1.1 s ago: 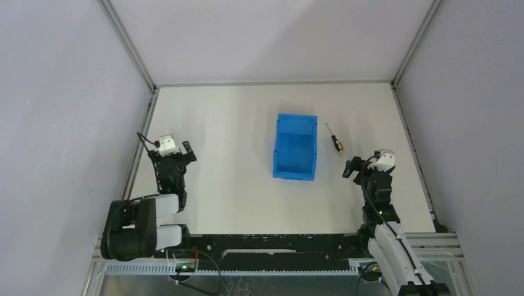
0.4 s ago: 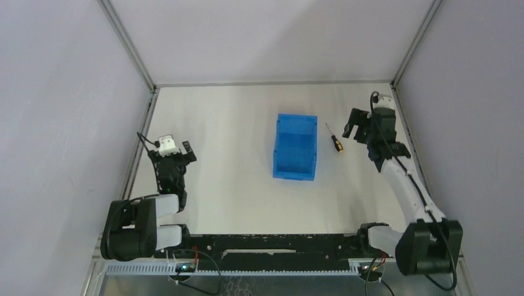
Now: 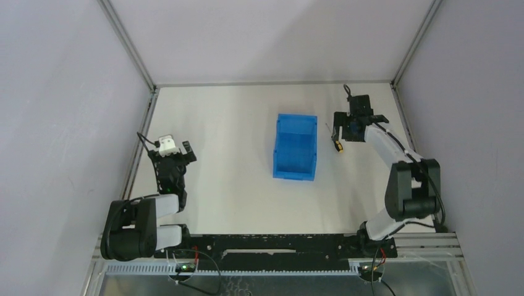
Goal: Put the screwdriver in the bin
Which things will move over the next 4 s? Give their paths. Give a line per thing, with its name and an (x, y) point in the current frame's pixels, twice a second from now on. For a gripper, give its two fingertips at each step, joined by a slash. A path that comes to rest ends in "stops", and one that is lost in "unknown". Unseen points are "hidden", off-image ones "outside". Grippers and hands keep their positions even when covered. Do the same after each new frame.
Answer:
black and yellow screwdriver: (335, 139) (335, 139) (335, 140) (328, 128) (294, 139) (290, 154) (291, 158) stops
right gripper: (334, 139)/(346, 140) (331, 142)/(341, 142) (333, 142)/(338, 142) (325, 133)/(331, 133) (291, 143)/(297, 144) (286, 155)/(294, 156) (287, 150)/(297, 152) (314, 134)/(326, 139) (357, 129)/(369, 134)

